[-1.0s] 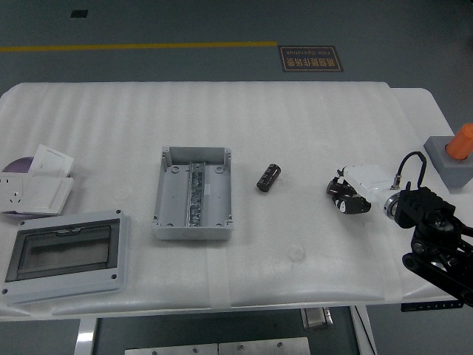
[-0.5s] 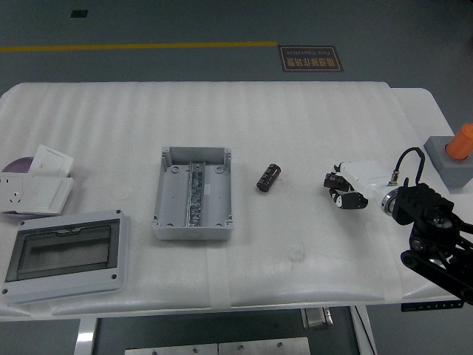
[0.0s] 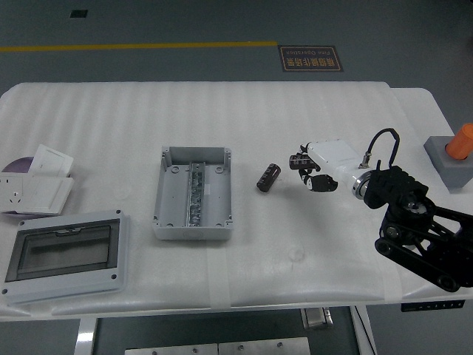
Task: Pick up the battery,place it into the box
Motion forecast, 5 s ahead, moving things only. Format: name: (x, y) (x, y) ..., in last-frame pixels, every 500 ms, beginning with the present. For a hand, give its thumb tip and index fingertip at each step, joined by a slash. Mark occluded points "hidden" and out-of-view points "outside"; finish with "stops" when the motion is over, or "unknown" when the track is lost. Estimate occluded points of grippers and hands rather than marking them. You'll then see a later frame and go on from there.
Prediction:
dark cylindrical battery: (304, 162) (225, 155) (205, 189) (213, 198) (216, 201) stops
dark cylindrical battery: (268, 177) (268, 177) (268, 177) (268, 177) (268, 177) (268, 177) (268, 178) (268, 179) (269, 177) (223, 165) (201, 199)
five-fingered robot hand: (302, 172)/(301, 147) (222, 167)/(217, 138) (201, 203)/(188, 181) (205, 186)/(198, 153) (245, 183)/(245, 145) (262, 194)/(269, 154) (256, 195)/(264, 155) (256, 193)/(264, 159) (258, 188)/(266, 164) (211, 177)/(217, 150) (194, 197)/(192, 152)

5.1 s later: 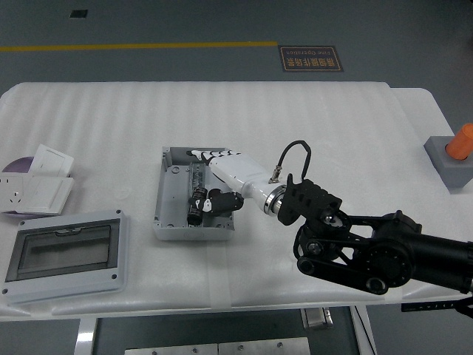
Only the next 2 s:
five-fingered robot hand: (190, 201)/(187, 152) (215, 182)/(222, 129) (284, 148)/(305, 102) (338, 125)/(370, 86) (349, 118)/(376, 91)

